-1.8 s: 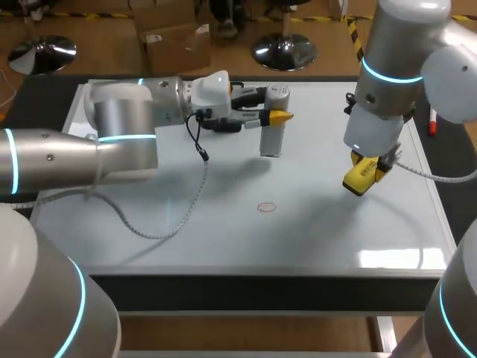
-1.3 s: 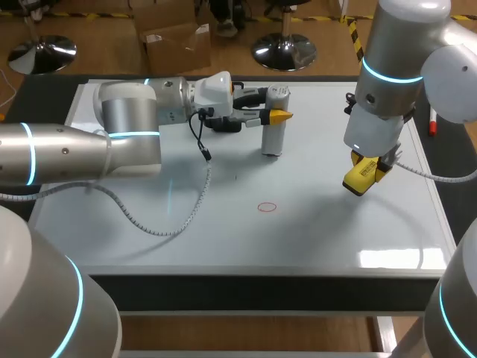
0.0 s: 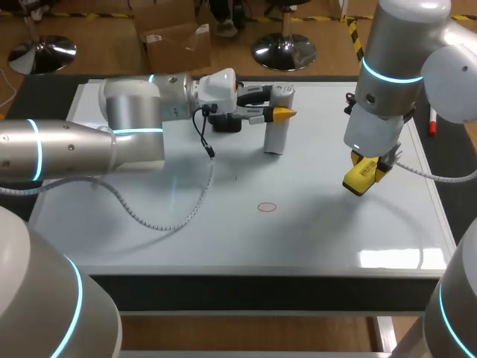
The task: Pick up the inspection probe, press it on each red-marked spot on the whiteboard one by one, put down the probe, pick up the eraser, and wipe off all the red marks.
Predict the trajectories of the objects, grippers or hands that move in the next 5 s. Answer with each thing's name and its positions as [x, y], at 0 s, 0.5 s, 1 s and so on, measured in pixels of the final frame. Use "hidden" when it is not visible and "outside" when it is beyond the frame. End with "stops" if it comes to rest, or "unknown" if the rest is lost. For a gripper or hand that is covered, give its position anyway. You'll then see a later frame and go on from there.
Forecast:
grey inspection probe: [279, 119] [280, 91] [275, 58] [278, 49] [279, 47] [279, 46] [279, 46] [279, 46] hidden hidden hidden
yellow whiteboard eraser: [364, 172] [364, 172] [364, 172] [364, 172] [364, 172] [355, 169] [326, 160] [285, 151] [262, 148] [262, 152] [272, 154]
robot's left gripper: [288, 100] [291, 72] [287, 33] [288, 27] stops
robot's right gripper: [369, 171] [369, 171] [369, 171] [369, 171] [369, 171] [369, 171] [330, 156] [284, 147] [263, 145] [263, 149] [273, 152]

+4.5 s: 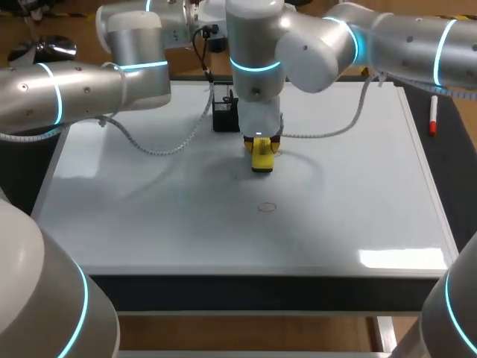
grey inspection probe: hidden hidden hidden hidden [279, 46] [279, 46] [279, 46] [277, 63] [274, 92] [270, 120] [268, 142]
yellow whiteboard eraser: [262, 152] [272, 154] [284, 155] [302, 154] [322, 154] [340, 159] [358, 164] [365, 166] stops
robot's left gripper: [290, 24] [290, 24] [290, 24] [290, 24] [290, 24] [290, 24] [290, 24] [292, 31] [285, 56] [282, 102] [281, 128]
robot's right gripper: [263, 149] [273, 152] [285, 153] [300, 152] [332, 150] [363, 162] [369, 163] stops

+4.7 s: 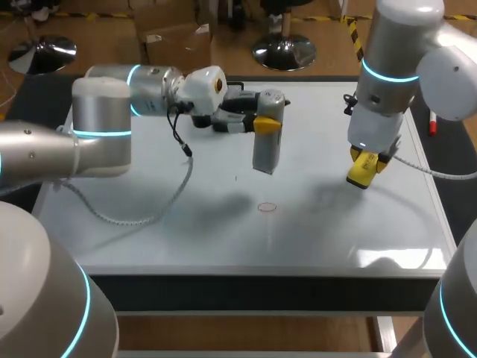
grey inspection probe: [268, 132] [268, 149] [268, 167] [268, 172] [268, 173] [267, 173] [267, 172] [260, 161] [238, 143] [213, 128] [189, 114]
robot's left gripper: [280, 111] [282, 136] [279, 150] [280, 154] [279, 157] [278, 157] [278, 158] [272, 146] [246, 126] [218, 107] [196, 97]

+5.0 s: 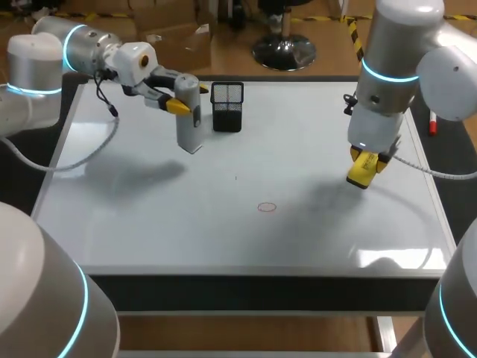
grey inspection probe: [189, 114] [183, 112] [177, 110] stops
yellow whiteboard eraser: [365, 166] [365, 166] [364, 166] [330, 178] [289, 198] [265, 205] [260, 206] [265, 207] [279, 207] [286, 203] [266, 201]
robot's left gripper: [196, 97] [182, 92] stops
robot's right gripper: [369, 164] [369, 164] [369, 164] [337, 171] [290, 196] [265, 202] [259, 202] [265, 205] [280, 205] [291, 202] [268, 194]

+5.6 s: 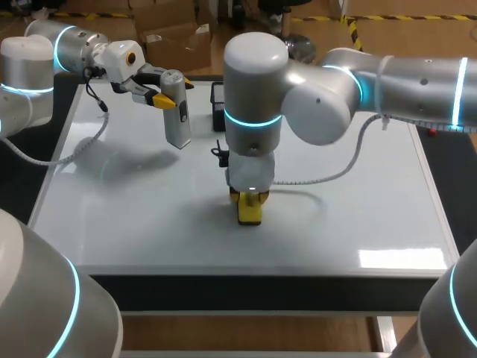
yellow whiteboard eraser: [250, 202] [259, 201] [277, 203] [286, 195] [292, 181] [295, 166] [299, 151] [296, 136] [289, 123] [285, 118] [283, 119]
robot's right gripper: [250, 200] [260, 200] [279, 201] [287, 194] [294, 182] [295, 182] [300, 149] [299, 133] [289, 120] [285, 116] [284, 117]

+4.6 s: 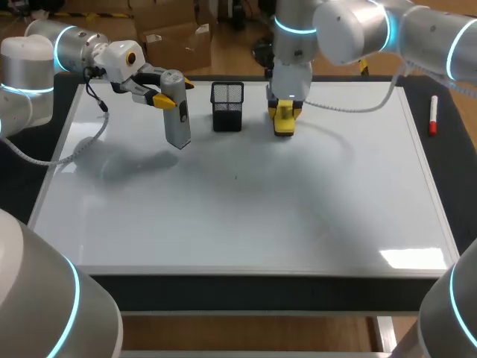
grey inspection probe: [176, 110] [176, 110] [176, 110] [176, 110] [176, 110] [176, 110] [176, 109] [178, 101] [186, 81] [200, 63] [208, 57]
robot's left gripper: [181, 92] [181, 92] [181, 92] [181, 92] [181, 92] [181, 92] [181, 92] [183, 81] [190, 61] [209, 41] [219, 36]
robot's right gripper: [285, 115] [284, 117] [296, 110] [318, 100] [335, 92] stops

